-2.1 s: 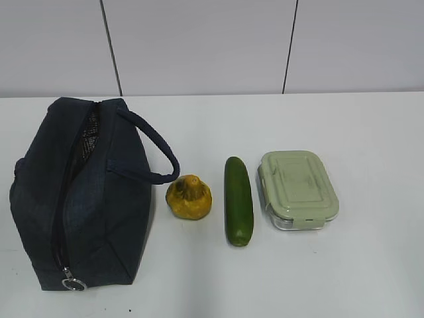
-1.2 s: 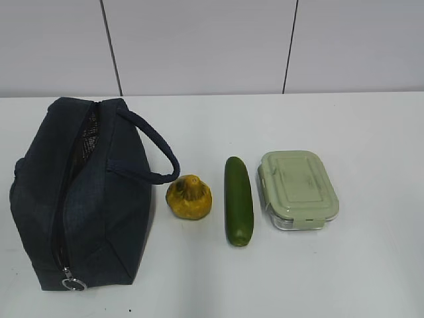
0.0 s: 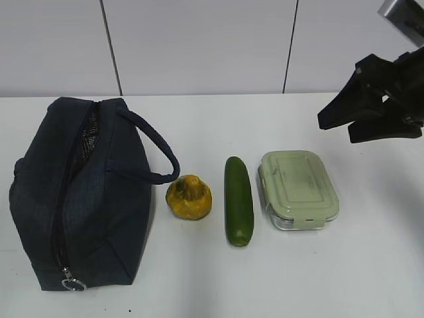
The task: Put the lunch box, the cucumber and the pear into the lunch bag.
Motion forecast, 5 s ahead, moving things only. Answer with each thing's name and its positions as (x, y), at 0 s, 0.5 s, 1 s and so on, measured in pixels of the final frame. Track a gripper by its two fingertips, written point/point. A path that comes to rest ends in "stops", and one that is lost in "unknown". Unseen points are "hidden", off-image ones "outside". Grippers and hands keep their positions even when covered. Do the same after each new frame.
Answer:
green-lidded lunch box: (298, 189) (298, 189) (298, 189) (298, 189) (298, 189) (297, 189) (295, 191) (294, 192) (295, 186) (297, 177) (292, 148)
robot's left gripper: outside outside outside outside outside outside outside outside outside outside (10, 195)/(31, 190)
robot's right gripper: (321, 123)/(346, 135) (333, 145)/(346, 159) (338, 173)/(355, 185) (321, 159)/(337, 173) (311, 171)/(328, 181) (307, 180)/(322, 192) (308, 180)/(318, 189) (308, 181)/(318, 189) (308, 177)/(318, 186) (310, 165)/(320, 173) (305, 138)/(315, 147)

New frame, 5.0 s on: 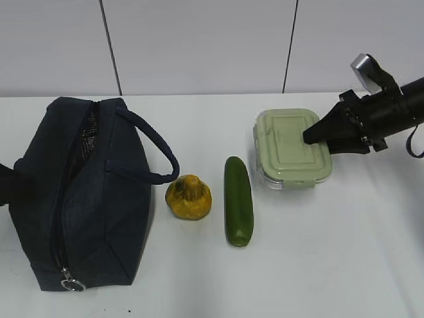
dark blue lunch bag: (82, 194) (87, 190) (103, 181) (111, 184) (119, 184) (118, 185) (119, 184) (123, 178) (122, 179) stops
green-lidded lunch box: (292, 148) (289, 116) (251, 84) (174, 53) (105, 54) (106, 82) (118, 117) (148, 159) (140, 167) (134, 177) (129, 186)
yellow pear: (189, 197) (189, 197) (189, 197) (189, 197) (190, 197) (191, 197) (192, 197) (194, 196) (195, 195) (196, 197) (196, 201)
robot's left gripper: (10, 195)/(31, 190) (36, 195)/(36, 195) (68, 179)/(68, 179) (76, 184)/(76, 184) (86, 168)/(86, 168) stops
robot's right gripper: (305, 138)/(315, 147) (304, 105)/(312, 117) (271, 83)/(279, 96) (195, 31)/(206, 48) (117, 25)/(132, 45) (116, 59)/(130, 77) (143, 107)/(157, 118) (163, 142)/(180, 148) (130, 158)/(149, 161) (125, 168)/(150, 170) (151, 135)/(175, 127)

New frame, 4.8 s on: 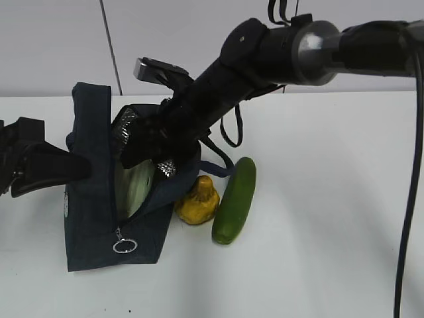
green cucumber: (236, 201) (235, 200) (235, 200) (235, 200) (239, 201) (245, 203) (248, 193) (246, 141) (213, 83) (135, 118) hidden
robot's right gripper: (127, 161)/(152, 158) (199, 124)/(228, 115) (220, 150)/(251, 145) (227, 165)/(258, 162) (230, 187)/(260, 184) (230, 196)/(260, 195) (235, 197)/(257, 195) (239, 130)/(260, 125) (191, 61)/(215, 62) (108, 98)/(132, 106) (116, 132)/(145, 137)

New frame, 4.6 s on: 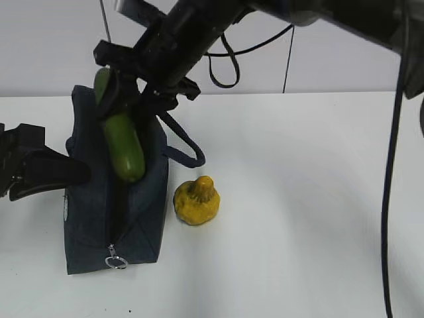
yellow pear: (196, 201) (196, 201) (196, 201) (196, 201) (196, 201) (196, 201) (196, 201) (196, 201) (196, 201) (194, 200) (200, 209)
robot's right gripper: (106, 112)/(130, 118) (106, 129)/(138, 136) (121, 62)/(151, 63) outside (216, 44)/(244, 36) (225, 179)/(245, 160) (213, 199)/(233, 180) (189, 190)/(215, 171) (183, 196)/(207, 179) (190, 194)/(203, 185) (197, 204)/(208, 193)

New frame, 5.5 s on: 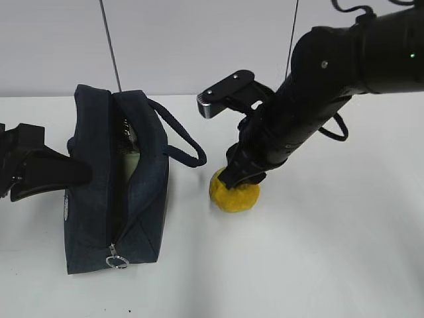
dark blue lunch bag: (116, 178) (116, 178) (116, 178) (116, 178) (117, 178) (118, 178) (119, 178) (128, 173) (162, 165) (211, 160) (208, 162)
green-lidded lunch box: (125, 189) (125, 189) (125, 189) (125, 189) (125, 189) (125, 189) (126, 189) hidden hidden (213, 175) (209, 177)
yellow pear: (235, 189) (226, 110) (137, 96) (120, 141) (125, 155) (130, 164) (133, 165) (139, 165) (167, 158) (212, 144) (218, 143)
robot's left gripper: (88, 175)/(88, 175) (88, 175)/(88, 175) (88, 175)/(88, 175) (88, 175)/(88, 175) (89, 175)/(89, 175) (89, 175)/(89, 175) (89, 175)/(89, 175) (90, 170)/(90, 170) (107, 127)/(107, 127) (164, 147)/(164, 147) (162, 148)/(162, 148)
robot's right gripper: (230, 182)/(240, 171) (227, 99)/(241, 91) (144, 80)/(161, 74) (119, 126)/(137, 118) (104, 77)/(129, 68) (154, 129)/(178, 123) (156, 155)/(180, 149) (173, 136)/(174, 135) (234, 125)/(236, 124) (271, 124)/(273, 123) (250, 128)/(259, 124)

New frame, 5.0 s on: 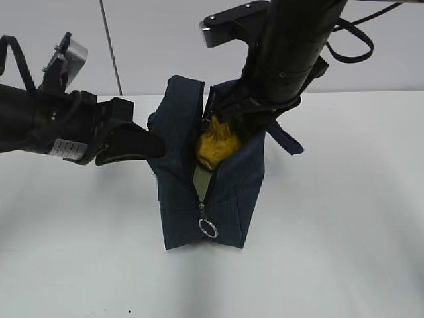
robot's left gripper: (162, 149)/(162, 149) (162, 149)/(162, 149) (164, 144)/(164, 144) (181, 151)/(181, 151) (184, 152)/(184, 152) (174, 153)/(185, 150) (161, 175)/(172, 179) (161, 166)/(173, 168) (166, 164)/(167, 164) stops
robot's right gripper: (248, 129)/(260, 122) (237, 129)/(264, 116) (263, 126)/(288, 116) (257, 236)/(279, 224) (242, 291)/(255, 277) (244, 292)/(256, 277) (251, 295)/(262, 279) (251, 295)/(262, 279) (249, 293)/(260, 278) (231, 252)/(243, 238) (241, 220)/(251, 213)

